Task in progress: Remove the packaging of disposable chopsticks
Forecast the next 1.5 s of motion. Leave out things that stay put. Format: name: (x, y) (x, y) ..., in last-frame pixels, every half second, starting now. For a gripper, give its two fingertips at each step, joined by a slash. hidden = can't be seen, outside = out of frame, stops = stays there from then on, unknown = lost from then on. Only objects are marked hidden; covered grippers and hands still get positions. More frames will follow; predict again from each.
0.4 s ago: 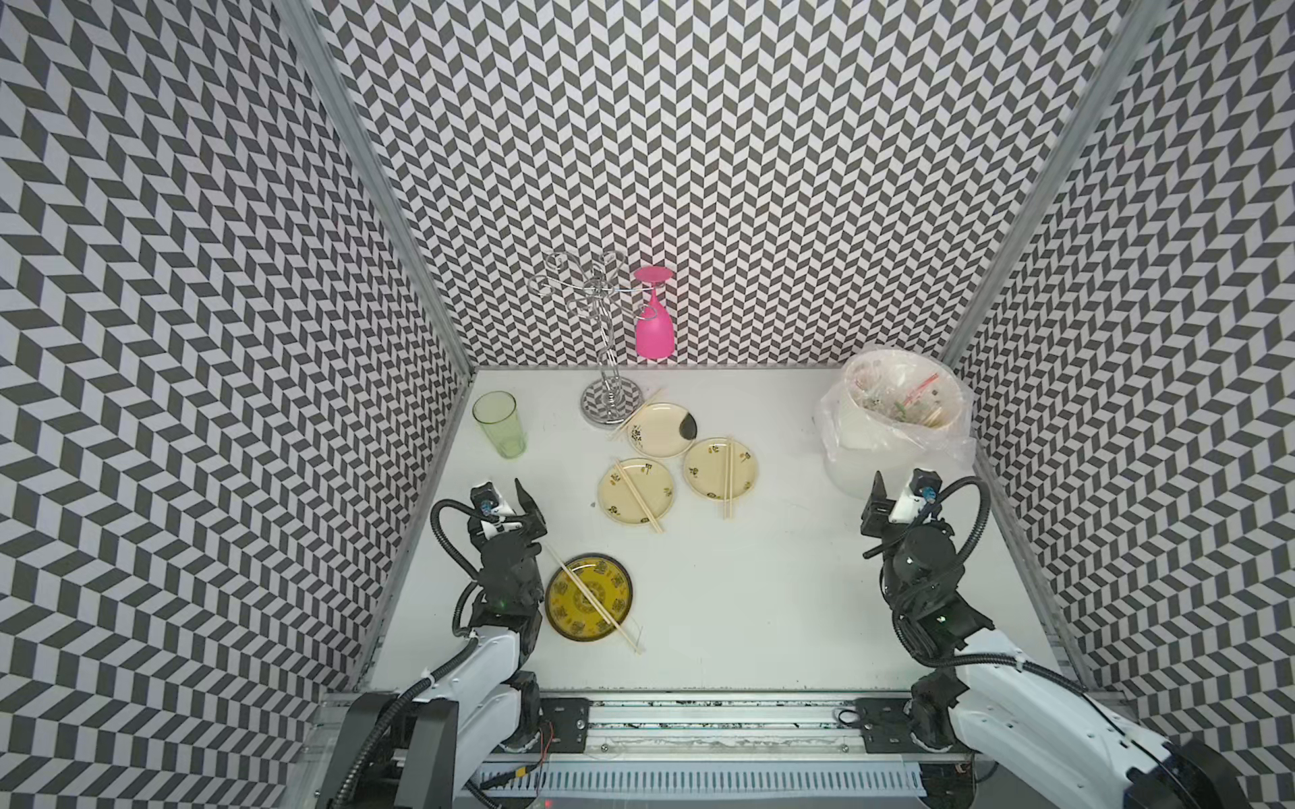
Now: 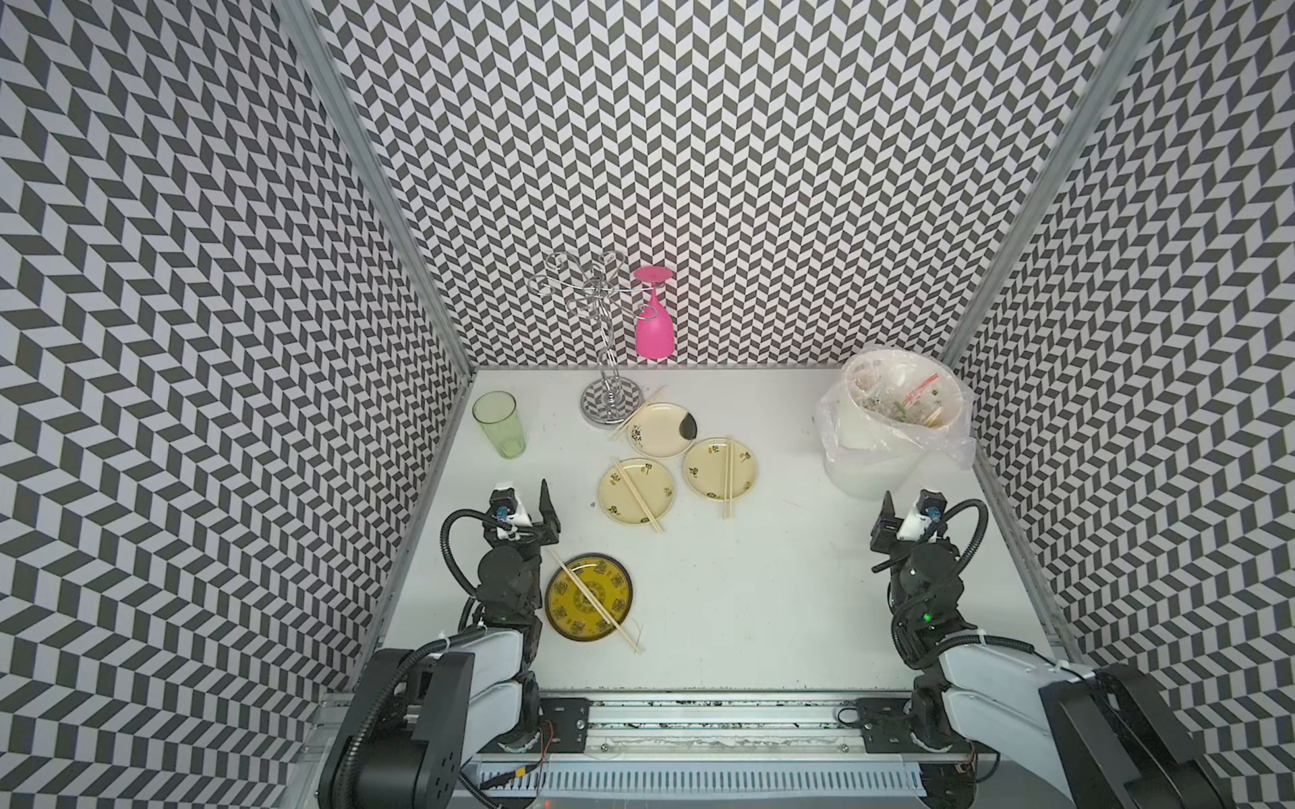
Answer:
left gripper: (494, 487)/(544, 479) (512, 487)/(563, 481) (494, 471)/(554, 465) (510, 459)/(571, 459)
right gripper: (888, 489)/(941, 496) (872, 491)/(925, 493) (866, 463)/(929, 467) (866, 463)/(929, 467)

